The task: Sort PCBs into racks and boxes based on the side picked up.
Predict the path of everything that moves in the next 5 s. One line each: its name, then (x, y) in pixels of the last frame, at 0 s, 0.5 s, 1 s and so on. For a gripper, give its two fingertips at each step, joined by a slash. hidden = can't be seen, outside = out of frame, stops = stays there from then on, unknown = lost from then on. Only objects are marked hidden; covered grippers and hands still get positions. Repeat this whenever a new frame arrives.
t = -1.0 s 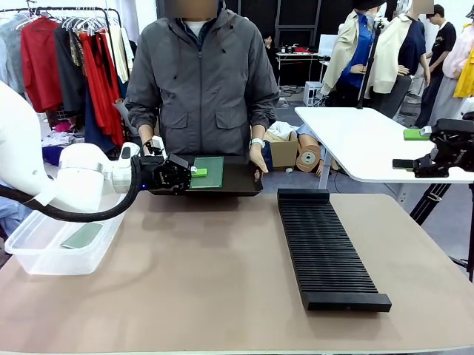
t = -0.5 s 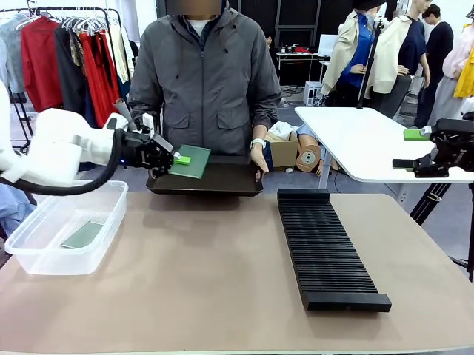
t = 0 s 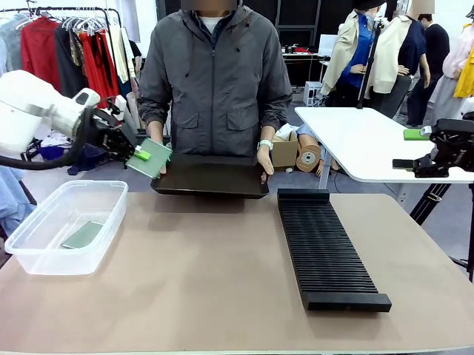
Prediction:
green circuit board: (149, 158) (124, 162) (98, 166) (83, 176) (82, 193) (82, 211) (84, 222) (84, 229) (81, 236) stops
robot's left gripper: (153, 160)/(153, 160) (115, 159)/(114, 159) (88, 165)/(88, 165) (81, 175)/(81, 175) (80, 199)/(79, 199) (80, 216)/(79, 216) (84, 223)/(84, 223) (91, 220)/(82, 222) (93, 207)/(73, 208) (92, 195)/(68, 195) (92, 194)/(68, 194)

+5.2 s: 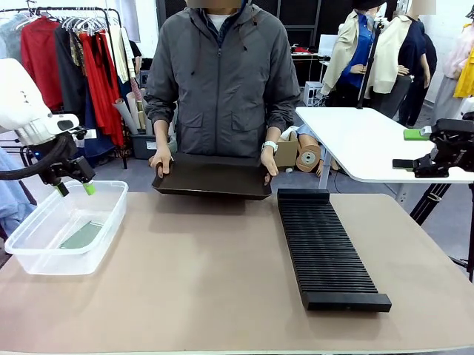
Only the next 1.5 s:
robot's left gripper: (91, 194)/(67, 194) (100, 183)/(76, 189) (95, 156)/(77, 175) (86, 128)/(80, 158)

